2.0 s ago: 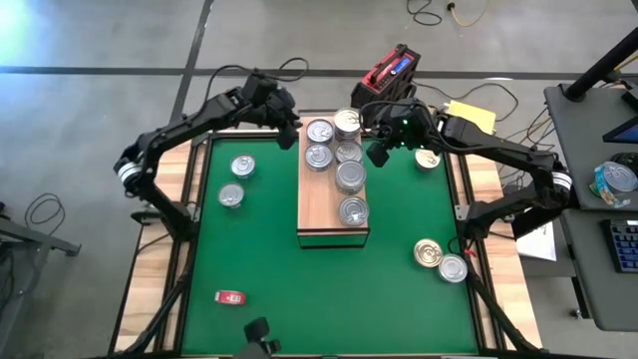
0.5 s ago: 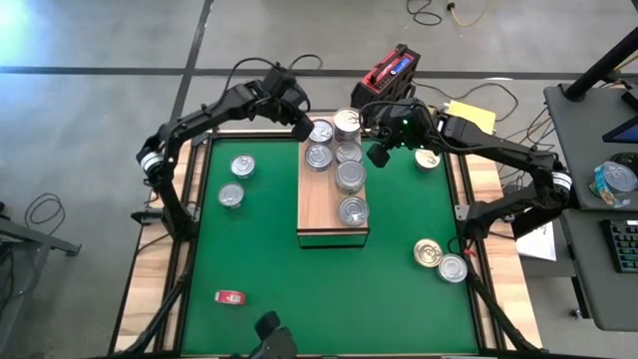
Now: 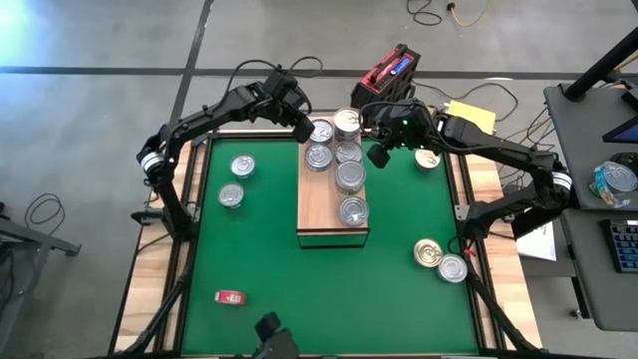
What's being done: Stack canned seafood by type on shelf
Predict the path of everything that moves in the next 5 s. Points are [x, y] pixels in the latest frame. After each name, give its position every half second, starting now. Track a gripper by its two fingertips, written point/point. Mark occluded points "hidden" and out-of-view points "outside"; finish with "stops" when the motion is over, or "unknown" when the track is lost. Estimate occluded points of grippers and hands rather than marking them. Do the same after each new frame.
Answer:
silver pull-tab seafood can: [320, 133] [320, 133] [320, 133] [321, 134] [316, 134] [312, 134] stops
robot's left gripper: [303, 119]/[310, 126] [308, 124]/[315, 132] [309, 126]/[315, 132] [309, 126]/[312, 129] [307, 127]/[310, 130] [296, 125]/[299, 128] [296, 124]/[298, 127] [290, 115]/[292, 119] [281, 126]/[284, 130] [284, 132]/[286, 136] [285, 130]/[287, 134]
robot's right gripper: [371, 133]/[371, 132] [372, 134]/[372, 134] [372, 134]/[372, 134] [372, 134]/[372, 134] [372, 135]/[372, 134] [373, 136]/[373, 135] [373, 135]/[373, 135] [363, 131]/[363, 131] [334, 125]/[334, 125] [315, 124]/[315, 124] [310, 132]/[310, 132]

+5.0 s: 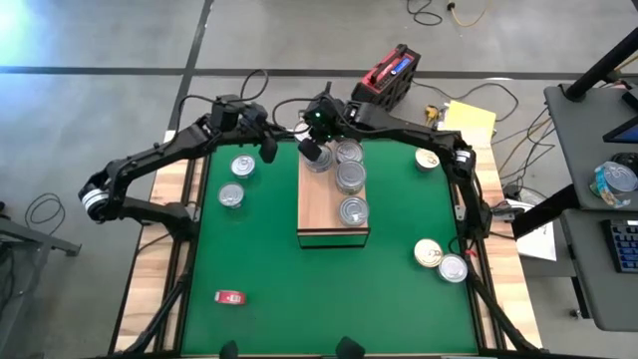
robot's left gripper: [285, 130]/[287, 134] [283, 123]/[285, 126] [287, 127]/[291, 131] [289, 130]/[295, 135] [292, 129]/[298, 134] [287, 123]/[293, 128] [283, 117]/[288, 123] [280, 119]/[285, 126] [286, 127]/[291, 134] [291, 129]/[291, 129] [300, 125]/[300, 125]
robot's right gripper: [310, 132]/[310, 132] [308, 133]/[308, 132] [306, 134]/[306, 133] [306, 134]/[306, 134] [302, 136]/[302, 136] [306, 131]/[306, 131] [306, 117]/[307, 117] [304, 132]/[304, 131] [312, 125]/[313, 125] [325, 117]/[325, 117] [331, 124]/[331, 124]

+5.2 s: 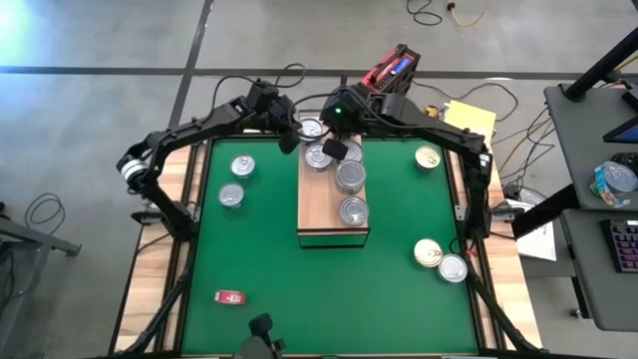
robot's left gripper: [301, 127]/[301, 127] [298, 129]/[298, 129] [299, 128]/[299, 128] [303, 133]/[303, 133] [300, 132]/[300, 132] [300, 131]/[300, 131] [288, 127]/[288, 127] [282, 125]/[283, 126] [284, 126]/[286, 127] [282, 127]/[288, 127] [288, 130]/[293, 130]
robot's right gripper: [332, 124]/[332, 124] [333, 123]/[334, 123] [334, 123]/[334, 123] [333, 124]/[334, 124] [333, 126]/[333, 126] [333, 126]/[333, 126] [343, 128]/[343, 127] [346, 127]/[346, 127] [346, 133]/[346, 133] stops

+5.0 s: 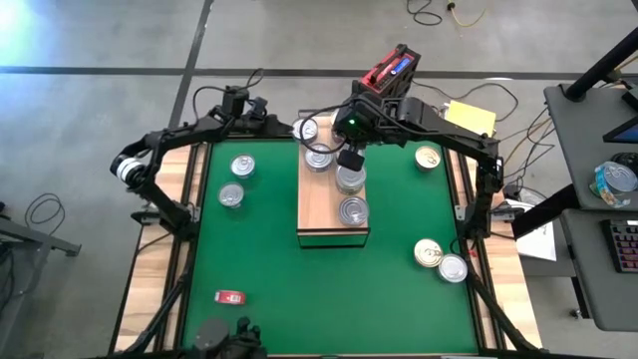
robot's right gripper: [345, 134]/[345, 134] [345, 134]/[345, 134] [345, 134]/[345, 134] [345, 134]/[345, 134] [345, 134]/[346, 134] [345, 135]/[346, 134] [345, 135]/[346, 134] [346, 135]/[346, 134] [347, 136]/[347, 135] [347, 136]/[347, 136] [329, 138]/[329, 138]

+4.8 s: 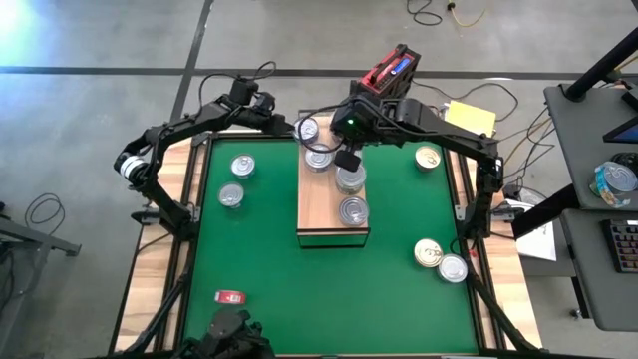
robot's right gripper: [341, 135]/[341, 135] [318, 133]/[318, 132] [319, 123]/[319, 123] [318, 116]/[318, 115] [312, 122]/[312, 122] [312, 129]/[312, 128] [305, 131]/[305, 130] stops

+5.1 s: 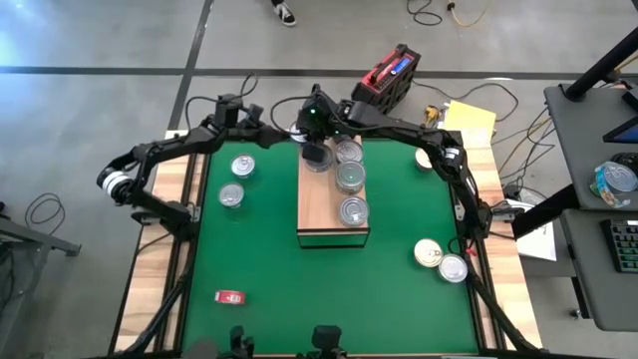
silver pull-tab seafood can: [303, 132] [303, 132] [303, 132] [304, 132] [304, 132] [305, 131] [301, 123] [298, 126] [297, 141] [302, 158] [305, 162]
robot's left gripper: [285, 134]/[289, 136] [289, 136]/[293, 138] [295, 136]/[299, 136] [297, 136]/[300, 136] [298, 135]/[300, 134] [298, 132]/[299, 131] [296, 123]/[296, 123] [289, 120]/[288, 121] [292, 144]/[290, 147] [297, 154]/[297, 159] [300, 161]/[299, 167]
robot's right gripper: [303, 135]/[304, 135] [303, 135]/[303, 135] [303, 135]/[303, 135] [303, 136]/[303, 136] [304, 136]/[304, 136] [303, 128]/[303, 128] [310, 118]/[310, 118] [335, 120]/[335, 120] [343, 152]/[343, 151] [341, 170]/[341, 170] [337, 164]/[338, 164]

